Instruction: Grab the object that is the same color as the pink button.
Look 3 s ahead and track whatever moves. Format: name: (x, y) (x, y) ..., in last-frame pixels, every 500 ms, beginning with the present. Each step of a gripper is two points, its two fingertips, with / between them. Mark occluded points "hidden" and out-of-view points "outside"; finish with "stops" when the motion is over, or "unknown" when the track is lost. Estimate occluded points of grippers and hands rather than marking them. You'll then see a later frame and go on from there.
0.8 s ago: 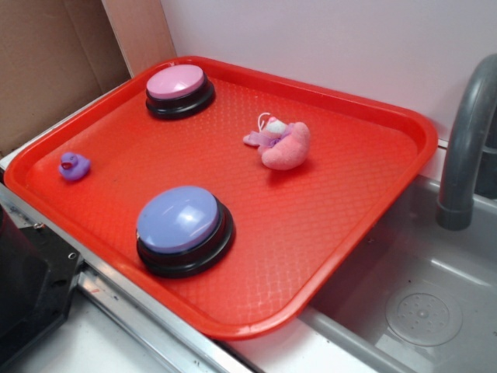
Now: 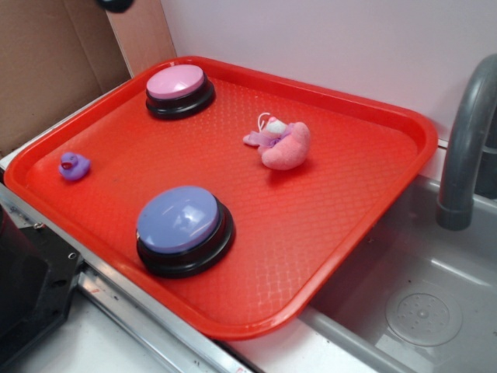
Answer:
pink plush toy: (280, 144) (280, 144) (280, 144) (280, 144) (237, 108) (183, 64) (129, 20)
robot's right gripper: outside/(125, 7) (251, 25)/(236, 59) (285, 74)/(251, 108) (298, 119)/(266, 150) (295, 147)/(271, 169) (265, 148)/(249, 168) (202, 35)/(206, 55)

